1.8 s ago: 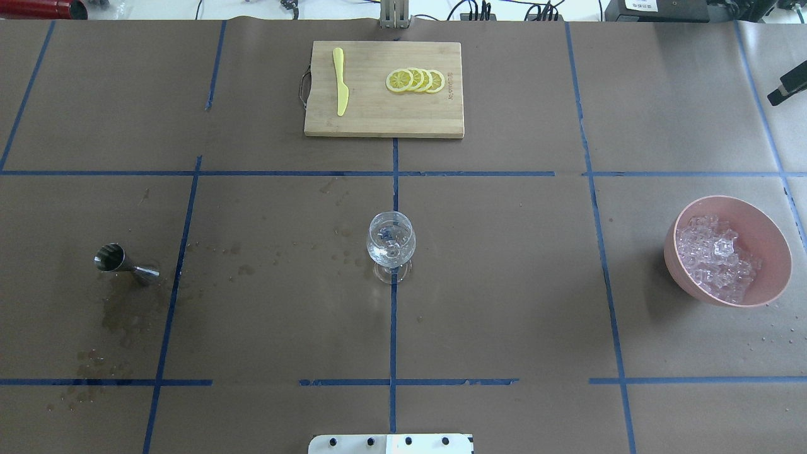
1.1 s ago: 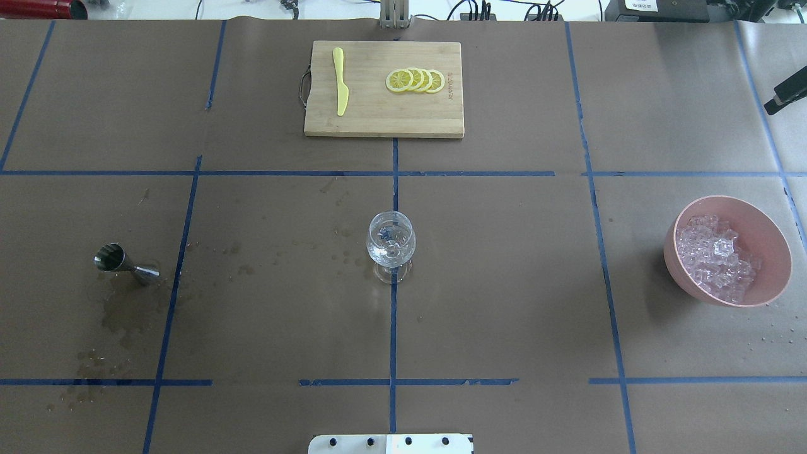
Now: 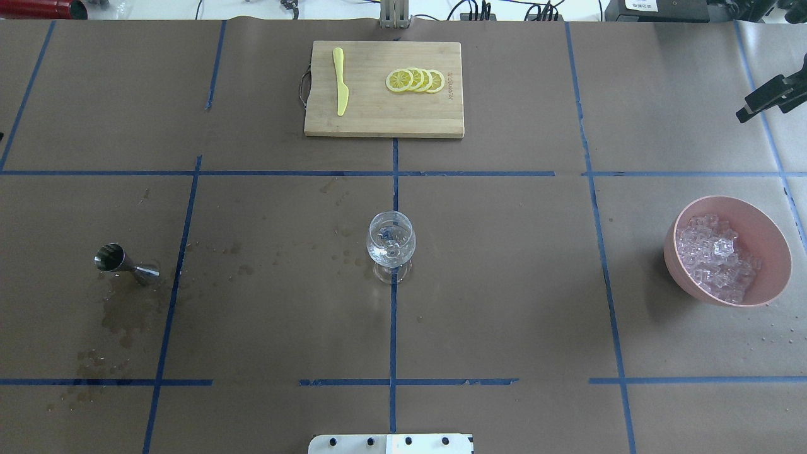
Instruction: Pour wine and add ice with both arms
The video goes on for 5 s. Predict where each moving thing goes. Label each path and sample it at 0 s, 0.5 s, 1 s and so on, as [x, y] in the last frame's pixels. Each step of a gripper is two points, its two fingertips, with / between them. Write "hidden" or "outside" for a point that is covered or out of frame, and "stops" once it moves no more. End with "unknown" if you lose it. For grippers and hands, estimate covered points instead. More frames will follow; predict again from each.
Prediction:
robot's left gripper: outside [3, 191]/[44, 209] [15, 253]/[52, 274] [34, 295]/[67, 317] [71, 318]/[108, 332] [69, 308]/[110, 316] [79, 287]/[122, 294] [92, 275]/[137, 281] [102, 272]/[144, 277] [110, 273]/[148, 278] [114, 268]/[152, 273]
robot's right gripper: [739, 119]/[778, 110] [725, 123]/[763, 115] [720, 124]/[759, 117] [719, 126]/[758, 119] [719, 127]/[759, 120] [720, 128]/[759, 120] [722, 131]/[761, 124] [724, 134]/[763, 128] stops

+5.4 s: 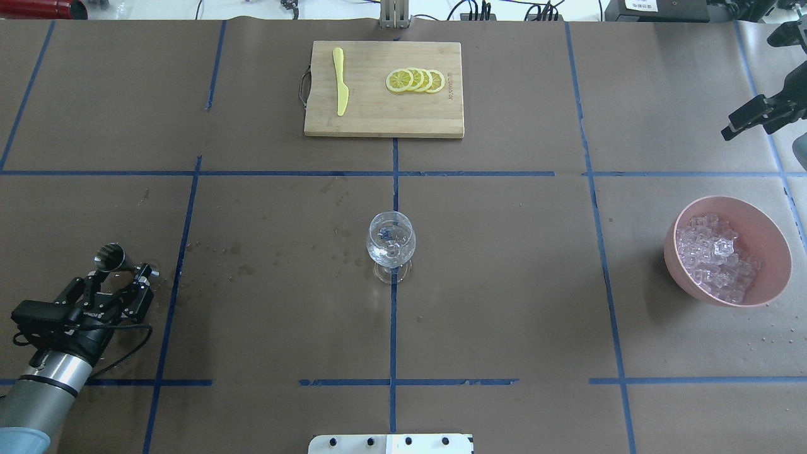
steel jigger: [125, 264] [125, 262] [125, 261] [143, 252] [200, 232] [258, 221] [282, 218] [307, 221] [332, 224] [348, 221] [350, 212]
robot's left gripper: [112, 262]/[148, 266] [114, 258]/[147, 262] [131, 255]/[143, 257] [143, 247]/[154, 249] [212, 224]/[224, 227] [269, 212]/[281, 216] [292, 209]/[305, 214] [323, 214]/[335, 220] [336, 213]/[347, 221] [338, 207]/[348, 215] [342, 197]/[350, 206]

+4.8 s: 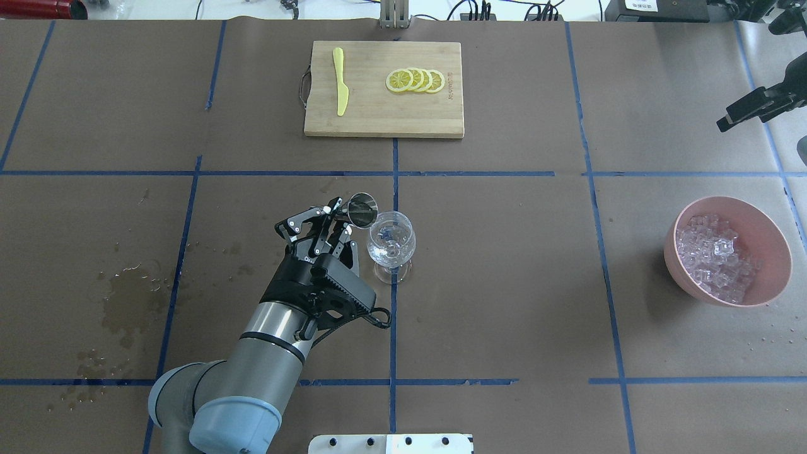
steel jigger: [349, 214] [350, 208] [351, 210] [352, 213] [353, 212] [348, 202] [345, 194] [342, 188] [326, 187] [270, 204] [203, 218]
robot's left gripper: [339, 200]/[348, 208] [345, 193]/[352, 203] [348, 197]/[353, 207] [348, 200]/[350, 210] [351, 198]/[353, 209] [349, 187]/[349, 198] [349, 182]/[348, 193] [347, 171]/[348, 183] [327, 176]/[334, 186] [261, 201]/[271, 209] [161, 224]/[171, 231]

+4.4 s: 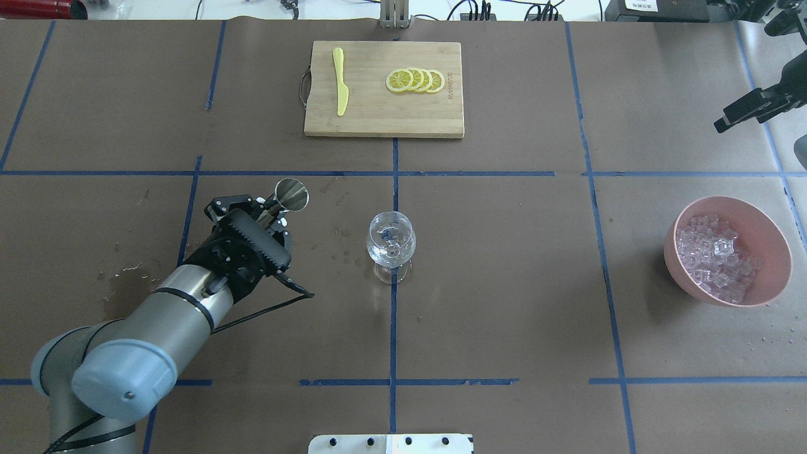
steel jigger: [280, 202] [214, 215] [147, 229] [81, 243] [84, 251] [89, 259] [94, 267] [95, 273] stops
robot's left gripper: [274, 197]/[283, 206] [175, 221]/[185, 229] [108, 236]/[118, 242] [91, 240]/[101, 243] [97, 248]/[106, 251] [101, 256]/[111, 259] [103, 261]/[114, 264] [95, 261]/[119, 270] [87, 267]/[124, 282] [72, 289]/[107, 309] [40, 325]/[70, 350]

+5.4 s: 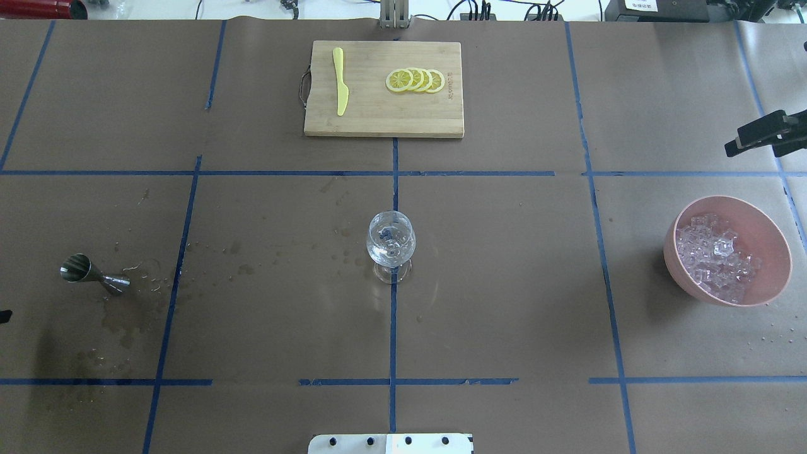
clear ice cube: [724, 247] [724, 247] [724, 247] [724, 247] [724, 247] [724, 236] [673, 187] [493, 199] [402, 221] [383, 227] [385, 226]
robot's left gripper: outside/[9, 316] outside outside outside outside outside outside outside outside stops
robot's right gripper: [729, 153]/[773, 153] [751, 195]/[800, 204] [721, 228]/[770, 238] [705, 240]/[748, 247] [704, 242]/[733, 246] [715, 235]/[728, 238] [676, 179]/[688, 183] [487, 185]/[499, 194] [382, 215]/[394, 225] stops

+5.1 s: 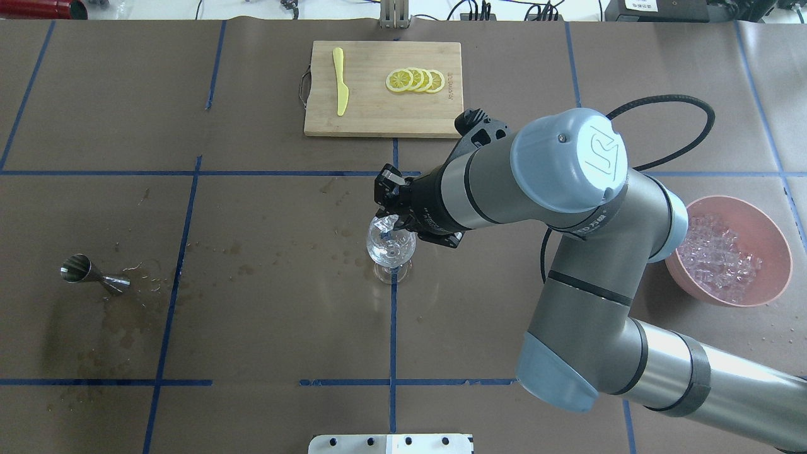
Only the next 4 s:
robot's right gripper: [381, 214]/[393, 224] [377, 194]/[418, 227] [498, 149]/[542, 183] [680, 134]/[728, 151] [799, 153]/outside outside outside outside outside

